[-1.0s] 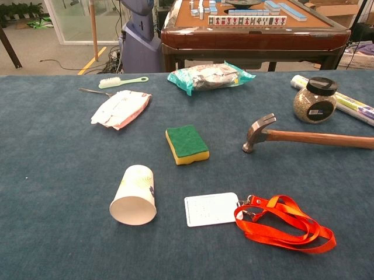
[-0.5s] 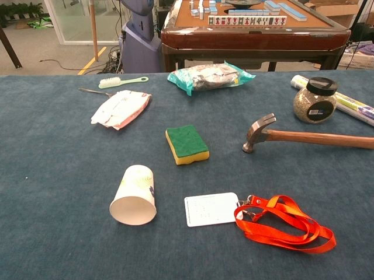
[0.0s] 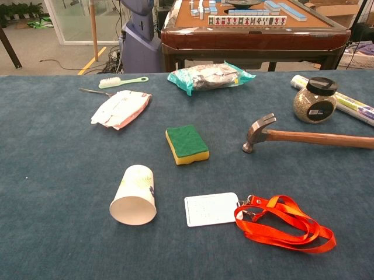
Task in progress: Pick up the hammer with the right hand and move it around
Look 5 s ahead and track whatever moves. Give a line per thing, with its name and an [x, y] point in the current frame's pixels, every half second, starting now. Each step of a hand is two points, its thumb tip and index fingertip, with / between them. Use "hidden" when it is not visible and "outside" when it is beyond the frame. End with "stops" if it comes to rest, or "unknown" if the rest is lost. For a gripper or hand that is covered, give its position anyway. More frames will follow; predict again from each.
claw hammer with wooden handle: [309, 137] [309, 137] [309, 137] [309, 137] [309, 137] [309, 137] [309, 137] [311, 128] [311, 113] [310, 102] [295, 96]
right robot hand: outside [335, 127]/[316, 97] [307, 135]/[293, 113] [290, 144]/[279, 127] [284, 145]/[276, 131] [283, 143]/[276, 131] [283, 141]/[275, 131] [286, 136]/[276, 127] [289, 124]/[278, 116] [289, 112]/[279, 104] [269, 105]/[259, 97]

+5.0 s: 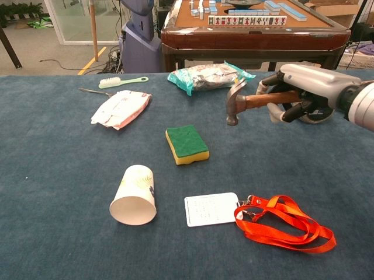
claw hammer with wooden handle: [295, 96] [279, 101] [277, 100] [264, 105] [255, 108] [254, 113] [256, 103] [257, 109] [257, 101] [286, 97] [305, 116]
right robot hand: [269, 105]/[259, 97] [251, 108]/[241, 100] [249, 107]/[240, 98] [232, 113]/[223, 104] [219, 116]/[211, 108] [219, 122]/[211, 114] [222, 110]/[213, 101] [222, 116]/[214, 107] [224, 105]/[215, 96] [257, 101]/[248, 92] [278, 119]/[269, 110]

